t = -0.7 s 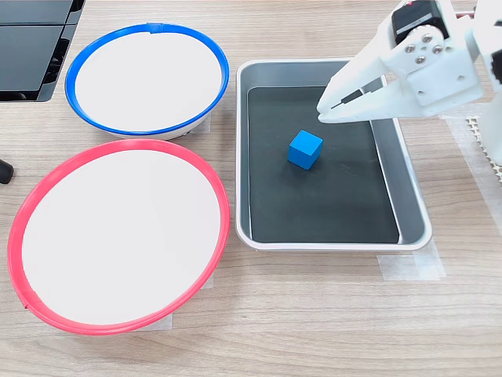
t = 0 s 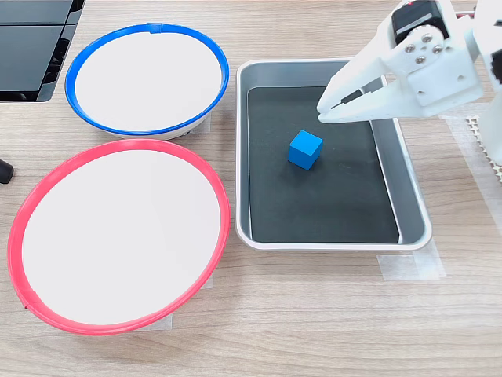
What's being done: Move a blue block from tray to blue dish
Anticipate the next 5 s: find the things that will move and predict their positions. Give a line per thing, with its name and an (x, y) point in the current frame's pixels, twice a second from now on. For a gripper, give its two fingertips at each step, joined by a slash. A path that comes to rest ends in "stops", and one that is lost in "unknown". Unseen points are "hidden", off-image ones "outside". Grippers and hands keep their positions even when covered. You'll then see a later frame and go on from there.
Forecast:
blue block: (305, 149) (305, 149) (305, 149) (305, 149) (298, 156) (296, 158) (306, 155) (254, 97) (162, 100) (145, 95) (146, 93)
white robot gripper: (319, 110)/(320, 119) (325, 116)/(327, 126) (310, 120)/(327, 131) (280, 122)/(323, 136) (271, 142)/(316, 155) (264, 156)/(317, 156) (287, 156)/(322, 149) (238, 92)/(274, 93) (133, 55)/(195, 68) (195, 27)/(209, 41) (304, 106)/(305, 116)

